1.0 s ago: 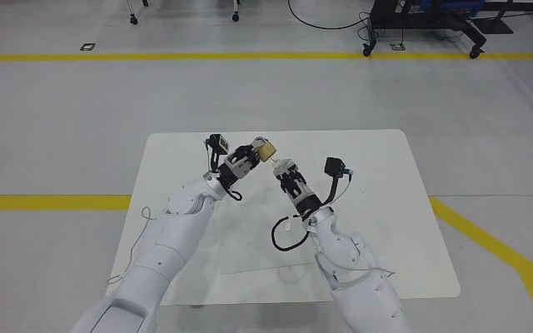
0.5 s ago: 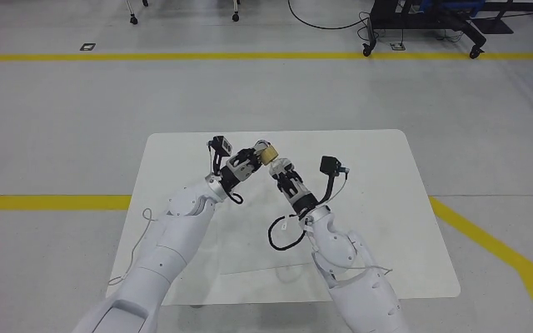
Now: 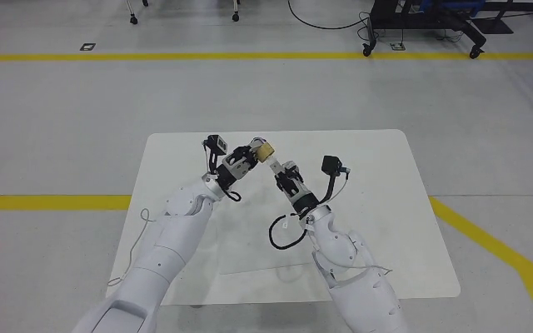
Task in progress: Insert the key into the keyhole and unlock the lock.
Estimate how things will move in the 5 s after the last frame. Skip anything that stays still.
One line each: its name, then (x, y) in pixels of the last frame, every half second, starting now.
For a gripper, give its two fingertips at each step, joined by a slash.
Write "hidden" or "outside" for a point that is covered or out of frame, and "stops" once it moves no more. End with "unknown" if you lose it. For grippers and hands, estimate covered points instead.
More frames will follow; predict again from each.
brass padlock: (262, 149) (261, 152) (268, 153) (268, 149) (266, 150) (264, 151) (264, 151) (265, 152) (267, 153) (272, 156) (276, 183)
small silver key: (271, 161) (269, 162) (276, 163) (275, 161) (274, 161) (273, 161) (274, 161) (274, 162) (280, 159) (285, 152) (286, 189)
robot's left gripper: (265, 139)/(265, 139) (261, 140)/(261, 140) (271, 139)/(271, 139) (272, 136)/(272, 136) (271, 139)/(271, 139) (267, 140)/(266, 140) (267, 142)/(267, 142) (267, 143)/(267, 142) (269, 146)/(269, 146) (273, 152)/(273, 152) (264, 146)/(264, 146)
robot's right gripper: (268, 158)/(282, 165) (295, 150)/(281, 175) (281, 153)/(274, 166) (275, 156)/(274, 159) (278, 154)/(276, 156) (276, 157)/(274, 160) (273, 156)/(272, 166) (272, 160)/(272, 161) (280, 154)/(279, 155) (289, 151)/(288, 151) (332, 127)/(305, 150)

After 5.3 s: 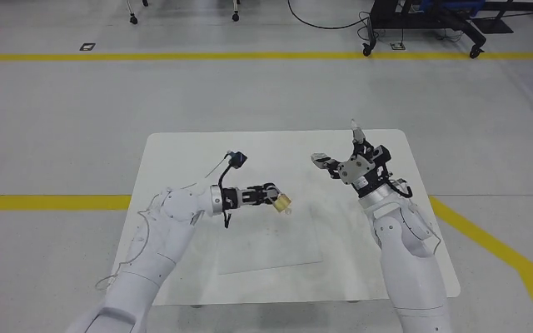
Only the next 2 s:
brass padlock: (279, 200) (287, 222) (291, 212) stops
small silver key: (287, 211) (287, 233) (285, 223) stops
robot's left gripper: (279, 192)/(279, 192) (277, 220)/(289, 222) (211, 173)/(235, 178) (159, 178)/(188, 178) (161, 169)/(191, 171)
robot's right gripper: (358, 119)/(314, 155) (358, 119)/(314, 155) (358, 119)/(314, 155) (339, 129)/(312, 157) (338, 137)/(347, 135)

